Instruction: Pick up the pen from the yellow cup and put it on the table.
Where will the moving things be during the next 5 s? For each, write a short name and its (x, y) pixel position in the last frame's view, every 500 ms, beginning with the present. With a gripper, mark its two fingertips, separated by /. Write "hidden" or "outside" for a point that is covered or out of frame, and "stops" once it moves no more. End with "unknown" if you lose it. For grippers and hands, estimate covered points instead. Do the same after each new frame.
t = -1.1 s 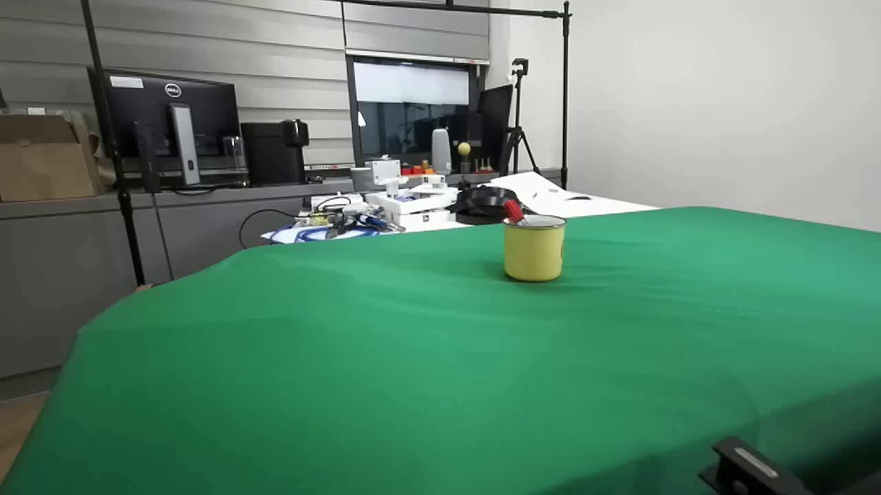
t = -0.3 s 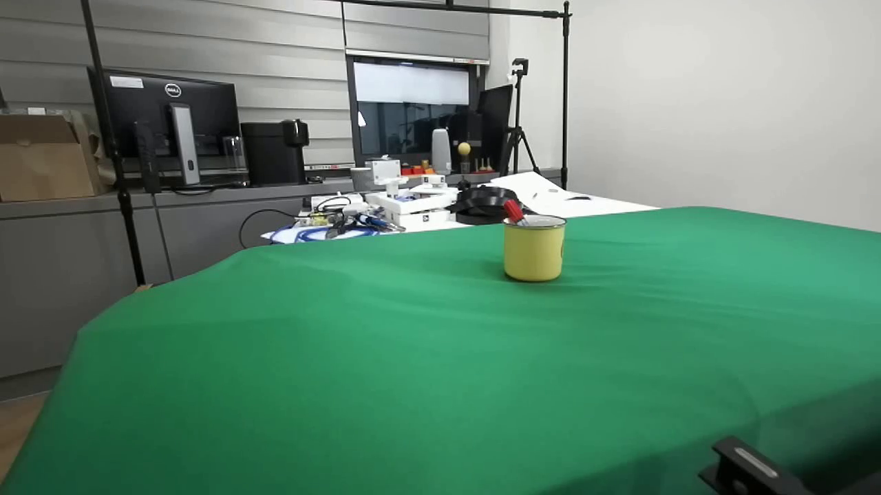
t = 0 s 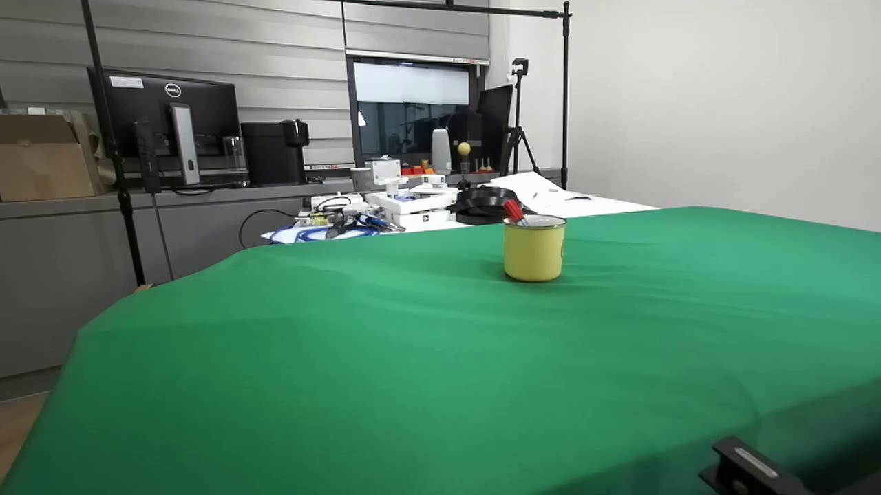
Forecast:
gripper: outside outside (880, 1)/outside (744, 44)/(727, 41) (620, 93)/(594, 90) (574, 124)/(542, 125) (573, 123)/(541, 124) (566, 162)/(535, 165) (554, 188)/(523, 191) (545, 186)/(513, 187) (533, 196)/(502, 199)

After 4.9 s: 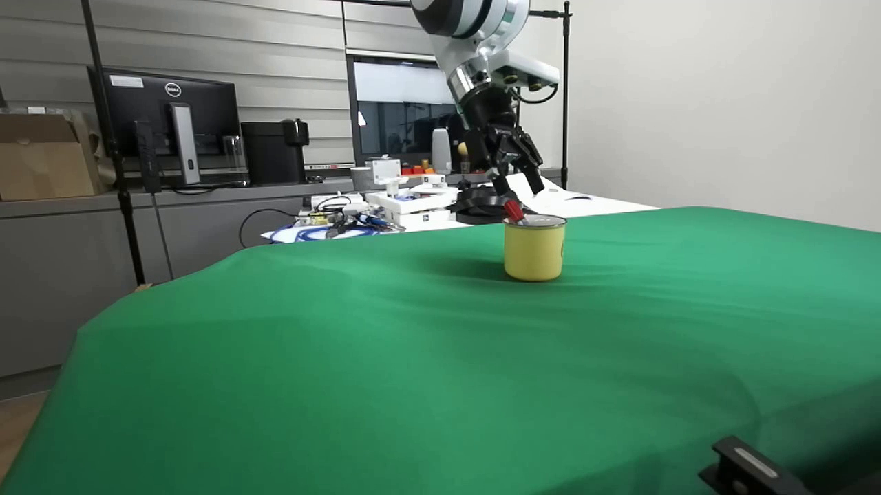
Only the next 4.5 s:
grey marker pen with red cap: (531, 238) (531, 238) (532, 237) (535, 233) (543, 215) (560, 183) (578, 172) (639, 210) (658, 249) (646, 261)
yellow cup: (534, 249) (534, 249) (535, 248) (537, 248) (543, 249) (555, 248) stops
gripper: (537, 193)/(506, 195) (528, 205)/(498, 210) (524, 214)/(506, 218) (522, 213)/(516, 214) (530, 193)/(523, 194) (550, 161)/(543, 161) (565, 151)/(558, 151) (628, 191)/(620, 192) (642, 233)/(634, 235) (620, 254)/(612, 256)

